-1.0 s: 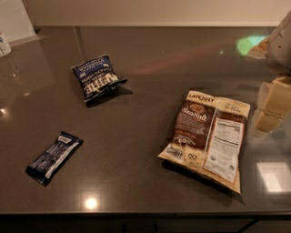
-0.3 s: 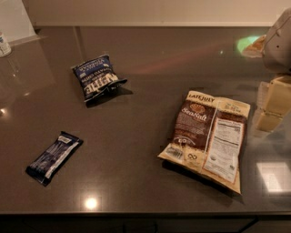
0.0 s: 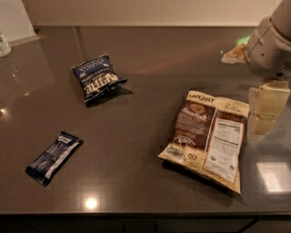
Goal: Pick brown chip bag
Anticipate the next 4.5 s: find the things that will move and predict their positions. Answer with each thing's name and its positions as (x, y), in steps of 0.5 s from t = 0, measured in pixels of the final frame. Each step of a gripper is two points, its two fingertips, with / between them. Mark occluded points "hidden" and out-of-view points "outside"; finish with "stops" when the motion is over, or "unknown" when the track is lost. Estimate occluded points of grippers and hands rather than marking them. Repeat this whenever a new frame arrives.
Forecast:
brown chip bag: (209, 138) (209, 138) (209, 138) (209, 138) (209, 138) (208, 138) (206, 134) (203, 125) (199, 111) (195, 73)
robot gripper: (222, 60)/(252, 138) (202, 78)/(253, 148) (192, 95)/(256, 156) (185, 111)/(260, 162) (178, 122)/(255, 169) (179, 133)/(239, 171) (183, 136)/(229, 162) (184, 130)/(217, 149) (178, 113)/(206, 132) (176, 67)/(201, 92)

